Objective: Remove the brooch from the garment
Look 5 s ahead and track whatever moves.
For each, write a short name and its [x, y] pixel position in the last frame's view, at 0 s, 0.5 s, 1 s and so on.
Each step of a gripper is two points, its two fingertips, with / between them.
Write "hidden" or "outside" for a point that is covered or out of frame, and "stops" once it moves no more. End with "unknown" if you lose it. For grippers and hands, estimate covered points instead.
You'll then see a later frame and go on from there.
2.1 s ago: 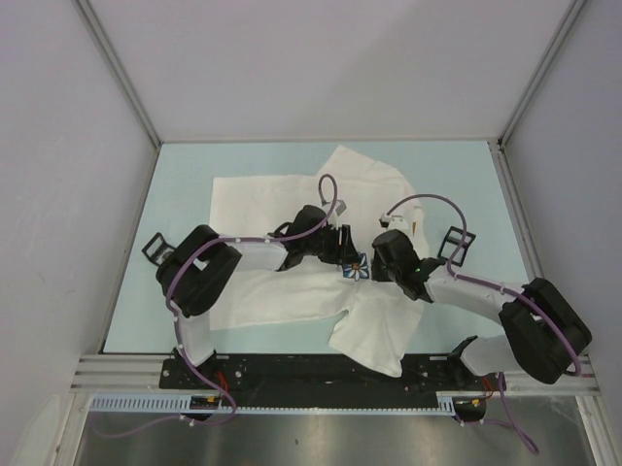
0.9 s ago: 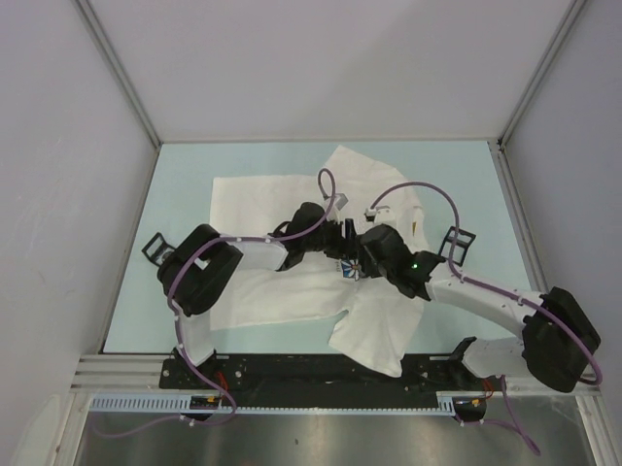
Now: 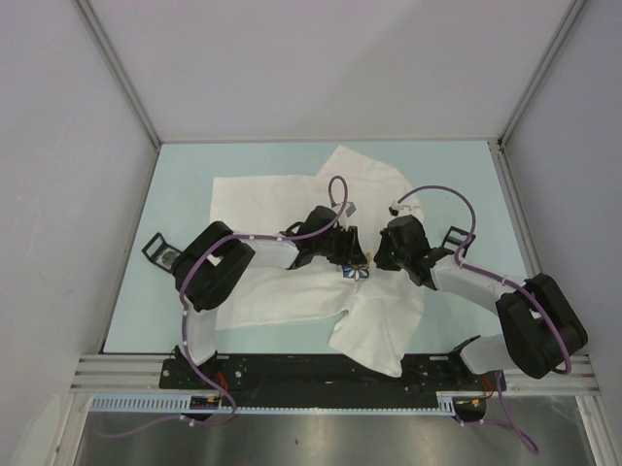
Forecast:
small sparkly brooch: [368, 257] [368, 257] [368, 257] [368, 257] [368, 257] hidden hidden [368, 257] hidden [347, 271] [353, 281]
robot's left gripper: [358, 260]/[366, 261] [364, 260]/[364, 260] [366, 260]/[366, 260] [366, 260]/[366, 260] [365, 260]/[365, 260] [365, 260]/[365, 260] [366, 260]/[366, 260] [364, 261]/[364, 261] [350, 263]/[350, 263] [335, 262]/[335, 262] [348, 287]/[348, 287]
robot's right gripper: [376, 258]/[376, 258] [375, 257]/[375, 257] [374, 258]/[374, 258] [373, 261]/[373, 261] [371, 260]/[371, 260] [370, 260]/[370, 260] [370, 255]/[370, 255] [383, 259]/[383, 259] [393, 263]/[394, 263] [367, 287]/[372, 286] [360, 301]/[364, 294]

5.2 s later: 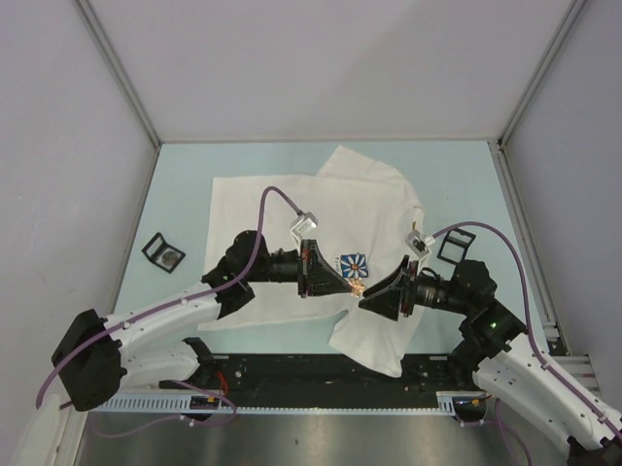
small sparkly brooch: [357, 287] [358, 286] [354, 284] [351, 282] [349, 282] [352, 284] [365, 300] [372, 308] stops
robot's left gripper: [351, 286]/[351, 286] [354, 289]/[354, 289] [352, 289]/[352, 289] [348, 287]/[348, 287] [346, 288]/[346, 288] [343, 284]/[343, 284] [340, 279]/[340, 279] [339, 295]/[339, 295] [360, 307]/[360, 307] [366, 306]/[366, 306] [366, 306]/[366, 306]
robot's right gripper: [359, 302]/[362, 294] [356, 297]/[358, 292] [353, 294]/[354, 291] [349, 291]/[350, 289] [347, 290]/[348, 289] [352, 288]/[353, 287] [360, 295]/[362, 294] [371, 297]/[380, 298] [377, 301]/[383, 302] [375, 305]/[380, 306] [374, 305]/[378, 306]

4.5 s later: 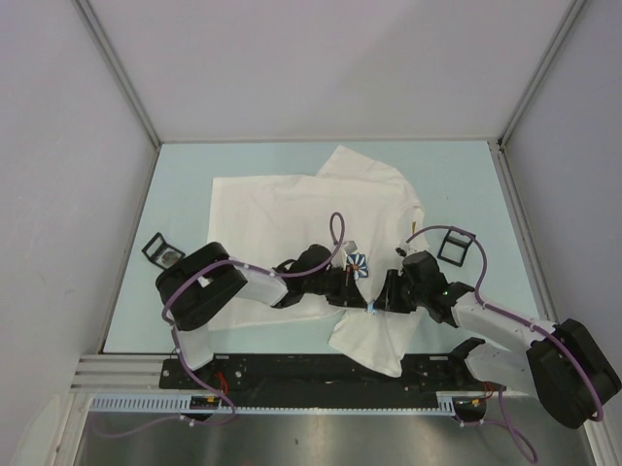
small sparkly brooch: [372, 308] [372, 308] [371, 307] [377, 301] [420, 276] [450, 259] [457, 252] stops
robot's left gripper: [367, 305]/[367, 305] [366, 306]/[366, 306] [366, 305]/[366, 305] [356, 302]/[360, 303] [348, 301]/[356, 306] [342, 303]/[351, 310] stops
robot's right gripper: [374, 305]/[380, 306] [375, 306]/[378, 306] [377, 307]/[377, 307] [379, 302]/[379, 302] [419, 273]/[419, 273] [461, 263]/[461, 263] [465, 254]/[465, 254] [459, 250]/[459, 250] stops

